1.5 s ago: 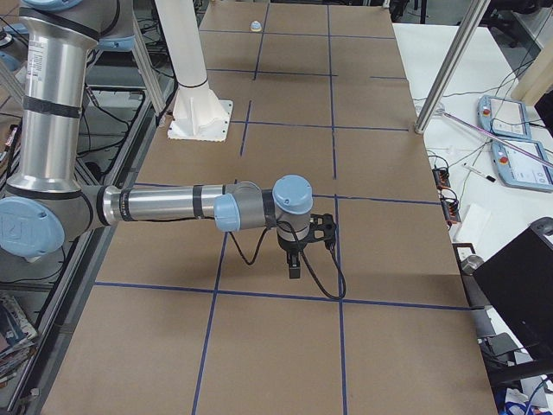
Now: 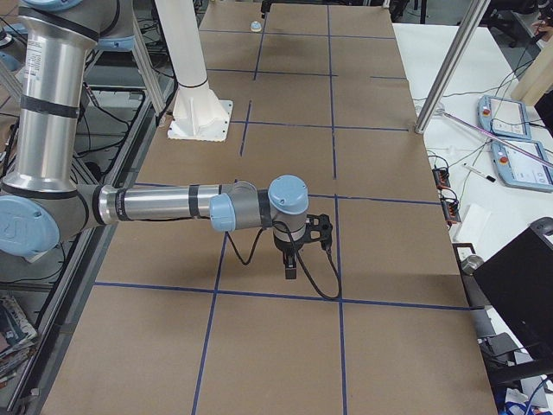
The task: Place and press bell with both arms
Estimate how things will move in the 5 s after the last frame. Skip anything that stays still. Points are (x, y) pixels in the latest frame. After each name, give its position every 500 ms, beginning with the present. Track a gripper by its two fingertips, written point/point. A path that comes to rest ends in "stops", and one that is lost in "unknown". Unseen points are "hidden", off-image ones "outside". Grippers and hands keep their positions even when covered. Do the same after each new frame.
small white bell: (256, 27) (256, 27) (256, 27) (257, 27) (264, 25) (282, 23) (299, 41) (316, 64) (325, 86) (323, 105) (321, 122)
robot's left gripper: (268, 15)/(263, 21) (263, 22)/(258, 28) (260, 25)/(255, 31) (258, 27)/(254, 32) (265, 27)/(261, 32) (286, 26)/(283, 30) (309, 34)/(307, 38) (322, 55)/(322, 60) (329, 93)/(331, 100) (325, 113)/(327, 121) (319, 117)/(321, 126)

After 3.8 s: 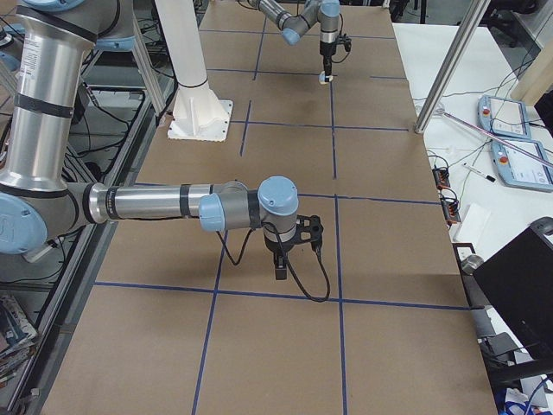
small white bell: (326, 78) (324, 97) (321, 116) (321, 123) stops
robot's left gripper: (325, 77)/(326, 83) (329, 107)/(331, 115) (320, 117)/(322, 125) (322, 111)/(325, 123) (328, 87)/(330, 100) (326, 50)/(323, 60) (326, 17)/(322, 26) (318, 1)/(315, 9) outside/(313, 5) stops
robot's right gripper: (281, 246)/(281, 275) (280, 247)/(281, 275) (280, 247)/(281, 275) (281, 246)/(282, 275) (290, 236)/(291, 264) (312, 192)/(312, 217) (319, 141)/(317, 161) (311, 109)/(308, 124) (315, 105)/(312, 117) (323, 114)/(322, 120) (322, 120)/(322, 120)

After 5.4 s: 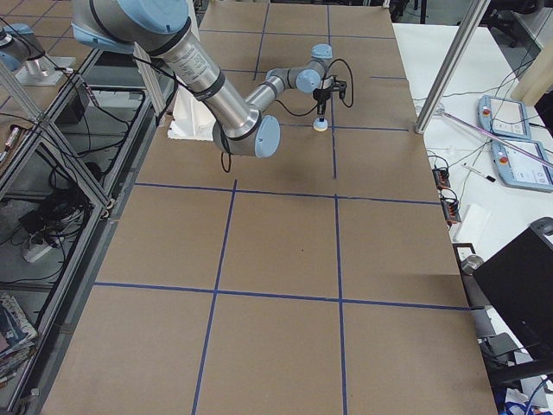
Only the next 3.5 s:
robot's left gripper: outside/(312, 5) outside/(312, 5) outside/(310, 6) outside/(303, 5) outside/(299, 2) outside stops
robot's right gripper: (321, 122)/(321, 122) (329, 109)/(329, 110) (348, 111)/(346, 121) (357, 151)/(361, 168) (337, 209)/(347, 233) (309, 249)/(315, 278) (302, 253)/(306, 283) (300, 253)/(304, 282)

